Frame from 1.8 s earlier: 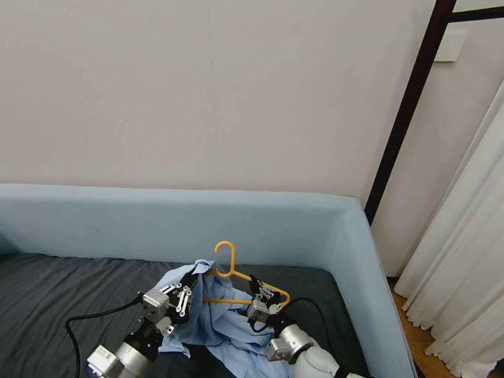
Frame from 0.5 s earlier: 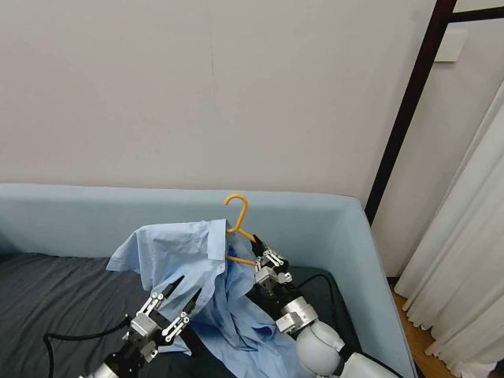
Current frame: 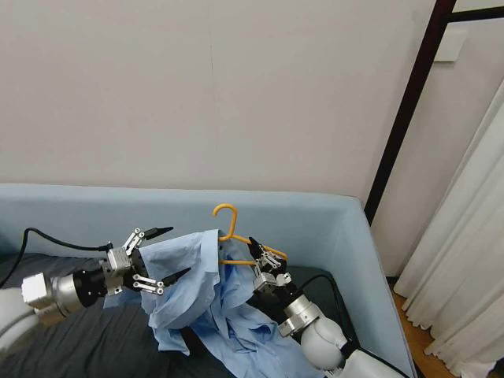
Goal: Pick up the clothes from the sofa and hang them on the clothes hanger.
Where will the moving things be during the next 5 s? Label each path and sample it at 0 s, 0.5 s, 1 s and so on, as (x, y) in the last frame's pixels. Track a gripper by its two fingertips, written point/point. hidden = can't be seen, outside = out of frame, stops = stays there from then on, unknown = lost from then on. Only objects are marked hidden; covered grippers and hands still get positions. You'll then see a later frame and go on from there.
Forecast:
light blue shirt: (211, 306) (194, 307) (181, 309) (180, 311) (180, 312) (180, 311) (176, 308) (176, 307) (176, 307) (176, 305) (194, 298)
orange plastic hanger: (217, 246) (197, 250) (187, 252) (186, 254) (185, 254) (178, 249) (173, 238) (174, 236) (175, 235) (172, 234) (173, 231)
robot's left gripper: (172, 231)/(190, 268) (152, 232)/(160, 265) (147, 240)/(153, 269) (148, 258)/(150, 269) (147, 265)/(147, 267) (142, 261)/(143, 263) (137, 250)/(138, 252) (140, 250)/(141, 252) (140, 249)/(141, 251) stops
robot's right gripper: (253, 241)/(252, 242) (231, 243)/(230, 245) (219, 244)/(218, 245) (216, 242)/(215, 243) (214, 240)/(213, 241) (217, 242)/(205, 254) (236, 288)/(211, 292) (225, 301)/(209, 294) (207, 299)/(200, 297) (213, 287)/(213, 287) (247, 239)/(247, 239)

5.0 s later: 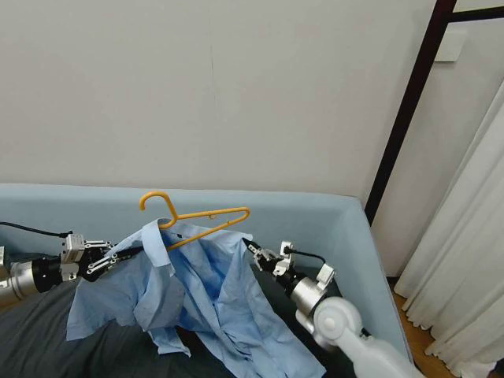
light blue shirt: (194, 298) (205, 290) (201, 283) (195, 288) (200, 292) (198, 293) (195, 295) (193, 296) (189, 298) (188, 313) (189, 312)
orange plastic hanger: (173, 231) (180, 235) (181, 240) (190, 244) (195, 245) (193, 247) (192, 249) (189, 251) (181, 258) (185, 280) (186, 280)
robot's left gripper: (140, 245)/(141, 247) (146, 250)/(147, 252) (146, 253)/(147, 255) (158, 259)/(159, 261) (163, 260)/(164, 262) (168, 270)/(168, 272) (163, 272)/(163, 275) (153, 262)/(154, 264) (145, 268)/(145, 270) (149, 288)/(149, 290) (153, 281)/(152, 284)
robot's right gripper: (247, 239)/(247, 239) (262, 209)/(261, 209) (249, 200)/(248, 200) (221, 218)/(221, 218) (192, 270)/(192, 270) (189, 266)/(189, 267) (187, 280)/(187, 280) (199, 291)/(184, 305) (272, 216)/(248, 244) (251, 252)/(235, 285) (243, 258)/(232, 281)

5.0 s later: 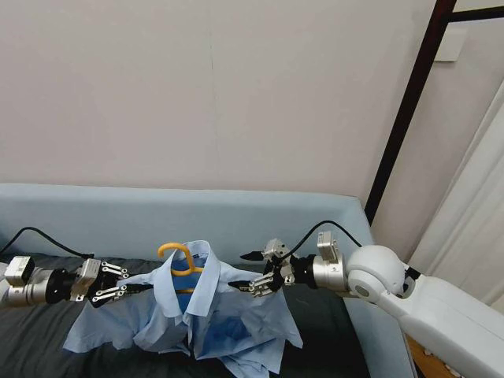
light blue shirt: (189, 312) (194, 303) (199, 294) (199, 277) (208, 245) (236, 242) (248, 250) (261, 251) (266, 253) stops
orange plastic hanger: (186, 280) (185, 263) (183, 247) (184, 217) (201, 160) (241, 168) (251, 176) (262, 177) (263, 180) stops
robot's left gripper: (153, 281)/(152, 284) (152, 280)/(152, 283) (154, 269)/(153, 271) (129, 199)/(133, 224) (102, 153)/(120, 177) (163, 185)/(187, 211) (111, 199)/(140, 213) (164, 199)/(192, 226) (234, 251)/(264, 273) (264, 233)/(293, 255) (281, 232)/(296, 241)
robot's right gripper: (243, 258)/(232, 281) (238, 277)/(236, 285) (237, 266)/(237, 268) (244, 237)/(243, 239) (260, 163)/(259, 164) (302, 198)/(302, 199) (306, 200)/(306, 201) (317, 206)/(317, 207) (318, 204)/(318, 204) (315, 209)/(315, 210) (314, 209)/(314, 209)

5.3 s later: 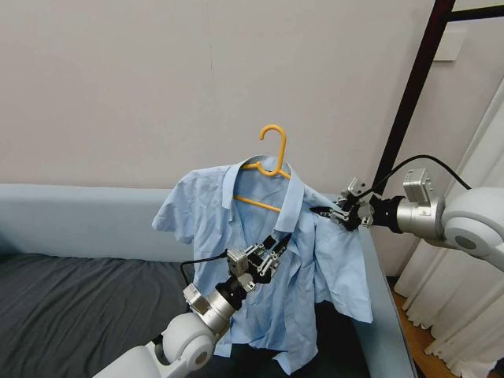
light blue shirt: (268, 254) (260, 246) (265, 246) (271, 247) (277, 243) (300, 235) (351, 216) (418, 198) (442, 194) (453, 196) (442, 173)
orange plastic hanger: (262, 183) (261, 176) (267, 174) (272, 173) (277, 166) (305, 153) (373, 133) (456, 112) hidden (490, 99) (470, 86)
robot's left gripper: (281, 232)/(287, 235) (264, 199)/(264, 199) (267, 199)/(267, 199) (266, 207)/(266, 207) (235, 225)/(250, 240) (222, 289)/(249, 315) (222, 281)/(251, 306) (224, 269)/(253, 294) (221, 265)/(252, 291) (221, 261)/(252, 286) (216, 263)/(247, 285)
robot's right gripper: (313, 207)/(313, 208) (315, 202)/(315, 202) (310, 197)/(309, 198) (317, 202)/(317, 202) (326, 194)/(326, 195) (349, 198)/(348, 198) (410, 163)/(409, 163) (502, 150)/(501, 150) outside outside (500, 144)/(499, 145)

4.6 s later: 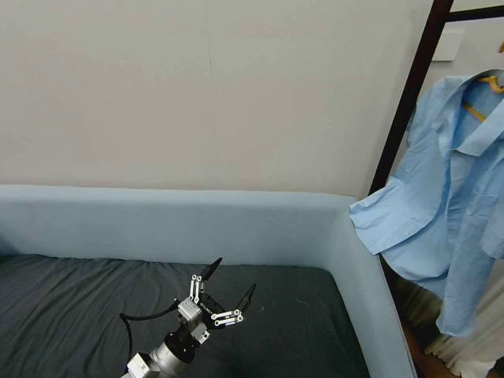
light blue shirt: (455, 197) (438, 167) (428, 136) (426, 132) (429, 139) (432, 138) (433, 138) (426, 142) (423, 148) (421, 154) (421, 155)
orange plastic hanger: (490, 99) (465, 82) (455, 55) (459, 46) (466, 49) (469, 48) (471, 44) (464, 49) (462, 56) stops
robot's left gripper: (221, 261)/(252, 285) (215, 263)/(246, 285) (213, 259)/(243, 279) (211, 258)/(242, 278) (212, 259)/(243, 279) (210, 258)/(242, 279) (208, 258)/(239, 278) (205, 256)/(236, 275) (205, 256)/(236, 275) (206, 256)/(237, 276) (192, 250)/(224, 264)
robot's right gripper: outside (496, 143)/(495, 143) (475, 86)/(474, 86) (478, 84)/(477, 84) (479, 89)/(478, 89) (479, 87)/(478, 87) (475, 82)/(474, 82) (467, 89)/(466, 89) (458, 97)/(457, 97) (447, 83)/(430, 82) (421, 77)/(386, 76)

